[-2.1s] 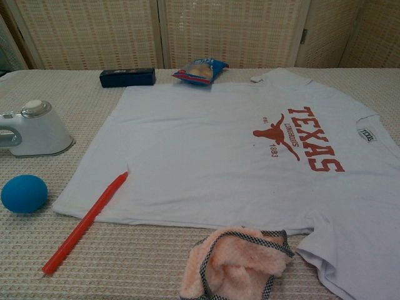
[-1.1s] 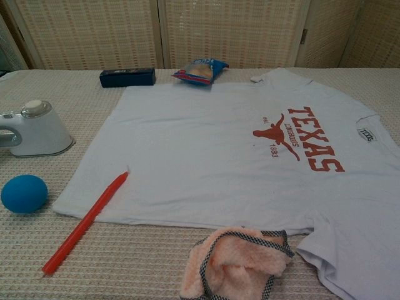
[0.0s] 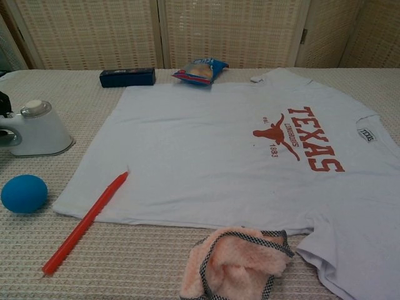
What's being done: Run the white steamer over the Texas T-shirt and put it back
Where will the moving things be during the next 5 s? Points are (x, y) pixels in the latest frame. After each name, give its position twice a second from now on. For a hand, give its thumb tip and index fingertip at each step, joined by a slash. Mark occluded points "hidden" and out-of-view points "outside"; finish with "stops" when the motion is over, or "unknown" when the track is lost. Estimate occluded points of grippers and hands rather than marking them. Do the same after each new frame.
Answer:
white handheld steamer: (29, 131) (33, 131) (51, 113) (103, 97) (165, 118) (168, 128) (128, 121) (89, 107) (129, 104) (155, 120) (158, 132)
left robot hand: (7, 133)/(11, 114) (18, 134)/(20, 112) (37, 117)/(38, 92) (90, 100)/(92, 74) (152, 117)/(155, 93) (155, 126)/(159, 103) (114, 122)/(117, 99) (77, 110)/(77, 87) (115, 105)/(117, 80) (141, 117)/(144, 93) (145, 132)/(149, 107)
right robot hand: outside outside outside (381, 163)/(334, 135) (341, 195)/(299, 171) (341, 201)/(300, 177) (342, 202)/(300, 178) (339, 203)/(297, 179) (339, 201)/(298, 178) (342, 202)/(300, 179) (343, 203)/(300, 179)

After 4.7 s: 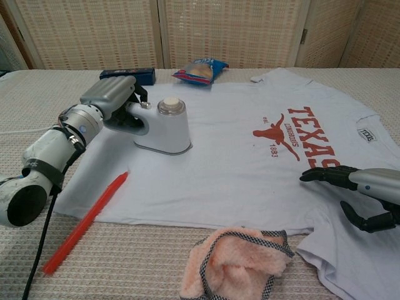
white handheld steamer: (156, 126) (159, 135) (160, 142) (152, 119) (152, 125) (157, 142) (140, 139) (75, 114) (30, 119) (10, 120) (23, 123)
left robot hand: (143, 125)/(146, 101) (147, 136)/(152, 112) (146, 141)/(153, 115) (140, 119)/(142, 96) (141, 127)/(143, 104) (145, 145)/(149, 121) (126, 141)/(131, 116) (62, 120)/(62, 97) (17, 126)/(11, 106) outside outside
right robot hand: (342, 202)/(301, 179) (343, 203)/(300, 179) (343, 204)/(299, 180) (344, 204)/(301, 180) (343, 205)/(301, 181) (343, 207)/(300, 182) (357, 191)/(311, 164) (386, 157)/(341, 126) (399, 139)/(366, 104) (399, 124)/(383, 91) outside

